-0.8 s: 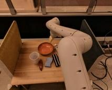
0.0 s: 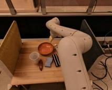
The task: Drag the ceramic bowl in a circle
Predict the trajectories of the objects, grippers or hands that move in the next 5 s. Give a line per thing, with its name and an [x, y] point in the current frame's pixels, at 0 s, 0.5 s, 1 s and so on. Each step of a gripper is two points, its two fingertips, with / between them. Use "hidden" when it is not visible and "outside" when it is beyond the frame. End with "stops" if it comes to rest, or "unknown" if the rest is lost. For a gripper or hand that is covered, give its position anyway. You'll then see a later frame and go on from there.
orange ceramic bowl: [46, 49] [46, 49] [46, 49] [46, 49] [46, 49] [46, 49] [46, 49] [45, 49] [43, 49] [46, 46] [48, 44]
robot's right gripper: [51, 43]/[60, 38] [51, 43]/[60, 38] [51, 43]/[60, 38] [50, 44]/[58, 39] [48, 46]/[56, 41] [47, 48]/[54, 43] [46, 49]/[53, 45] [48, 48]/[52, 46] [50, 45]/[50, 45] [50, 41]/[51, 41] [55, 38]/[55, 38]

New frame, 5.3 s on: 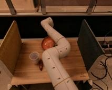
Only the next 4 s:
orange ceramic bowl: [48, 44] [45, 45] [44, 47] [50, 46] [50, 46] [45, 47] [45, 47] [47, 48] [47, 48]
robot's right gripper: [53, 39]/[54, 39] [50, 41]/[50, 40] [49, 42]/[49, 42] [57, 43]/[57, 42] [56, 42]/[56, 42] [51, 42]/[51, 42] [48, 44]/[49, 43] [56, 44]/[56, 44] [50, 44]/[51, 44]

